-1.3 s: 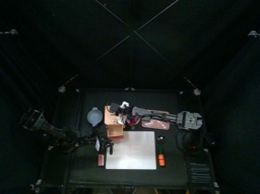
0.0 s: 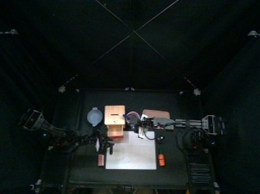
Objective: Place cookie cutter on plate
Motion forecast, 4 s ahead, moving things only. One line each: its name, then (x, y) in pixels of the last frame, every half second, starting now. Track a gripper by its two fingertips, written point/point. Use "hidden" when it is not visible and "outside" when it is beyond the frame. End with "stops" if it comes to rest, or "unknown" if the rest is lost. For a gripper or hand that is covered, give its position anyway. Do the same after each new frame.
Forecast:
round metal cookie cutter: (161, 139) (161, 139) (161, 139) (161, 139) (161, 139) (161, 137) (162, 134) (161, 131) (154, 122)
right gripper: (128, 125)/(130, 119) (146, 132)/(147, 127) (155, 136)/(156, 131) (157, 138)/(158, 133) (158, 138)/(158, 136) (159, 136)/(159, 134) (160, 134)/(161, 132) (160, 130)/(160, 128) (153, 121)/(154, 119)

